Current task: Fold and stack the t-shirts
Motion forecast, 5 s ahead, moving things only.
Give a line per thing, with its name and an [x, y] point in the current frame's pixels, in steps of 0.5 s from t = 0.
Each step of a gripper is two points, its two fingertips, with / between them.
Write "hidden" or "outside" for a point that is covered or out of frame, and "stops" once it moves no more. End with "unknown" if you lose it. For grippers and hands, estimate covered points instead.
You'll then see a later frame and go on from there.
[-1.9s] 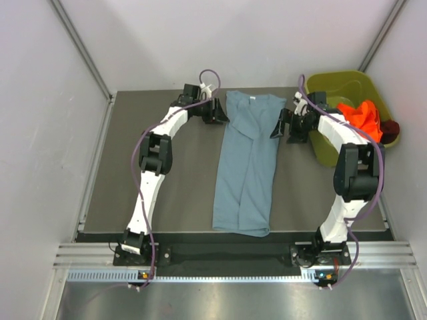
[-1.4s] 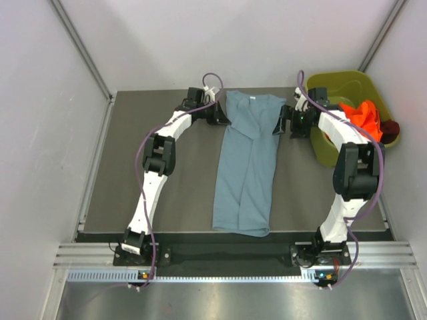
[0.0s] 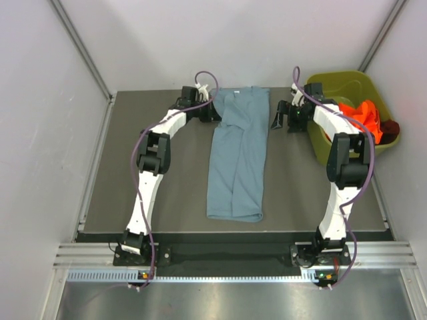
blue-grey t-shirt: [238, 154] [238, 154] [238, 154] [238, 154] [238, 154] [238, 154] [238, 154] [238, 154] [238, 154] [239, 149] [239, 143]
robot's left gripper: [222, 121]/[222, 121] [202, 114]/[215, 113] [191, 159]/[201, 154] [193, 191]/[203, 183] [197, 196]/[207, 188] [200, 198]/[210, 190] [203, 202]/[213, 195] [204, 208]/[213, 201] [210, 209]/[210, 209] [211, 197]/[211, 197] [214, 178]/[214, 178]
robot's right gripper: [272, 129]/[288, 132] [273, 134]/[288, 139] [273, 167]/[285, 178] [264, 207]/[277, 215] [261, 203]/[271, 211] [256, 208]/[264, 212] [253, 216]/[259, 219] [255, 214]/[260, 217] [258, 213]/[258, 213] [263, 204]/[263, 204] [265, 176]/[266, 176]

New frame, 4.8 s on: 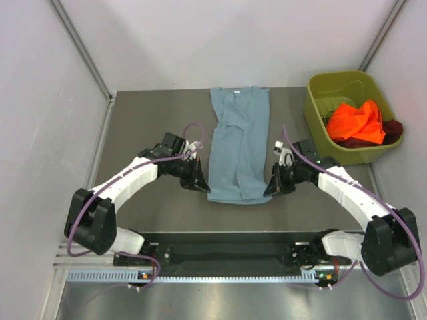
blue-grey t-shirt: [239, 146] [240, 139] [240, 132] [241, 125] [240, 124] [240, 124] [240, 124] [240, 124] [240, 125] [240, 130] [238, 136]
robot's left gripper: [211, 191]/[211, 191] [220, 154]/[220, 154] [221, 125]/[221, 125] [221, 118]/[221, 118] [213, 118]/[217, 116] [201, 125]/[210, 122] [204, 153]/[214, 146] [212, 158]/[220, 152] [215, 157]/[218, 155] [215, 152]/[215, 152] [209, 157]/[209, 157]
robot's right gripper: [265, 194]/[265, 194] [263, 157]/[264, 157] [275, 133]/[275, 133] [267, 124]/[267, 124] [255, 121]/[259, 122] [273, 127]/[282, 132] [262, 149]/[270, 155] [261, 154]/[269, 159] [260, 159]/[262, 161] [265, 156]/[266, 156] [267, 166]/[267, 167]

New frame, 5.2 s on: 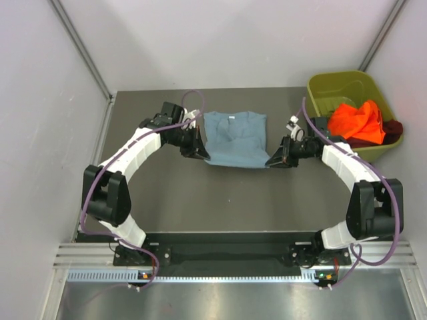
blue-grey t-shirt: [236, 140] [236, 135] [235, 132] [234, 127] [235, 124] [235, 124] [235, 124] [235, 124] [220, 124] [163, 119] [136, 123]
robot's left gripper: [209, 158]/[209, 158] [209, 132]/[209, 132] [211, 119]/[211, 119] [211, 111]/[211, 111] [195, 103]/[207, 102] [190, 115]/[200, 111] [201, 122]/[209, 117] [218, 121]/[222, 119] [208, 121]/[209, 121] [149, 111]/[150, 111] [117, 118]/[118, 118]
robot's right gripper: [267, 164]/[268, 165] [263, 134]/[263, 134] [259, 122]/[259, 122] [258, 119]/[258, 119] [255, 107]/[263, 111] [244, 116]/[252, 119] [243, 124]/[252, 128] [243, 126]/[252, 130] [243, 125]/[252, 129] [255, 116]/[263, 120] [255, 114]/[263, 119]

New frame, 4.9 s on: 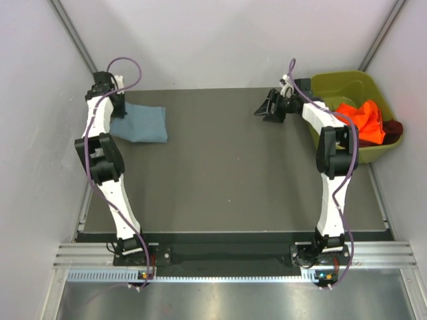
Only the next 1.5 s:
blue-grey t-shirt: [137, 123] [127, 125] [126, 124] [123, 123]
robot's left gripper: [122, 117]/[123, 117] [108, 121]/[109, 121] [108, 117]/[109, 117] [103, 116]/[111, 117]

